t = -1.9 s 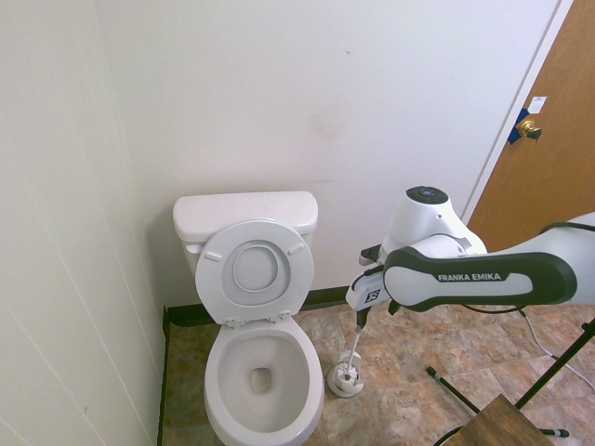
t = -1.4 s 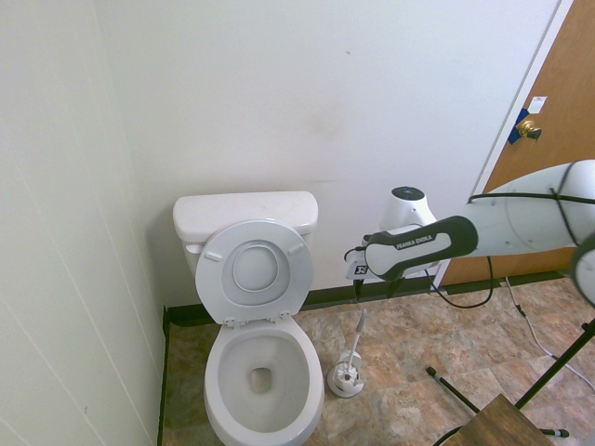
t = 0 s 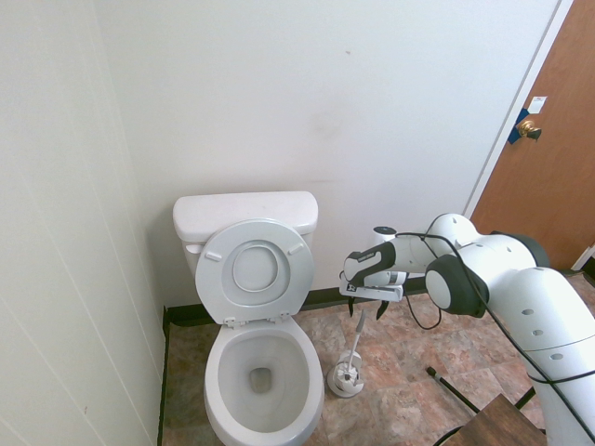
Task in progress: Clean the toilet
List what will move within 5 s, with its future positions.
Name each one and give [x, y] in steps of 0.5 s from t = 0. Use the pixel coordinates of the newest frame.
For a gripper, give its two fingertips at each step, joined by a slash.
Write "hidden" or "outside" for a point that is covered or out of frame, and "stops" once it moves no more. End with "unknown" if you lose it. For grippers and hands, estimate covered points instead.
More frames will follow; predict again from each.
white toilet brush: [351, 354] [351, 354] [351, 354] [352, 354] [353, 354] [356, 356] [360, 360] [365, 347] [362, 331] [339, 337] [311, 361]
robot gripper: [351, 317]/[377, 320] [350, 321]/[375, 324] [350, 325]/[373, 328] [355, 326]/[368, 328] [358, 328]/[364, 329] [363, 333]/[369, 334] [370, 342]/[376, 343] [376, 329]/[382, 330] [372, 313]/[378, 315] [347, 319]/[355, 321] [318, 341]/[326, 343]

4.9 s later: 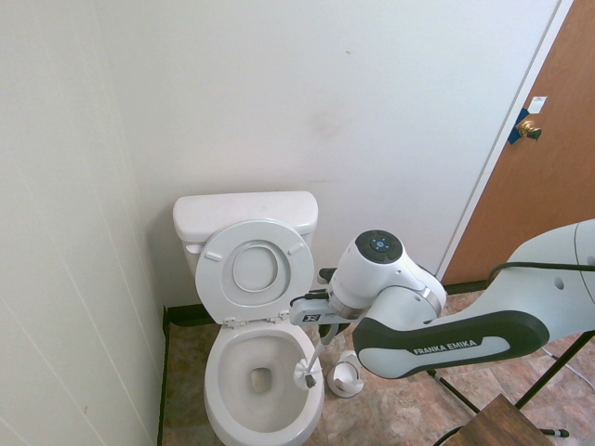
white toilet brush: [313, 361] [294, 361] [266, 355] [252, 356] [245, 355] [239, 360] [238, 378] [262, 386] [285, 363] [260, 357] [251, 352]
robot gripper: [321, 341]/[329, 343] [297, 342]/[306, 344] [262, 337]/[270, 337] [244, 337]/[253, 337] [236, 336]/[245, 335] [228, 342]/[236, 341] [227, 363]/[235, 363] [256, 372]/[265, 372] [282, 347]/[291, 348] [253, 339]/[261, 338] [242, 334]/[250, 334]

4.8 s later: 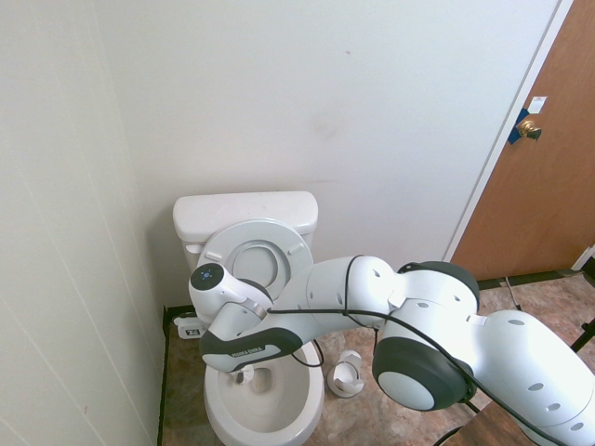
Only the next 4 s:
white toilet brush: [237, 361] [272, 339] [307, 318] [341, 299] [348, 317] [355, 336] [361, 352] [356, 356] [352, 359]
robot gripper: [226, 344]/[234, 343] [266, 320]/[274, 320] [305, 297]/[314, 298] [343, 276]/[351, 278] [351, 294]/[359, 296] [359, 312]/[367, 314] [366, 329]/[373, 331] [360, 334]/[367, 336] [356, 338]/[363, 340]

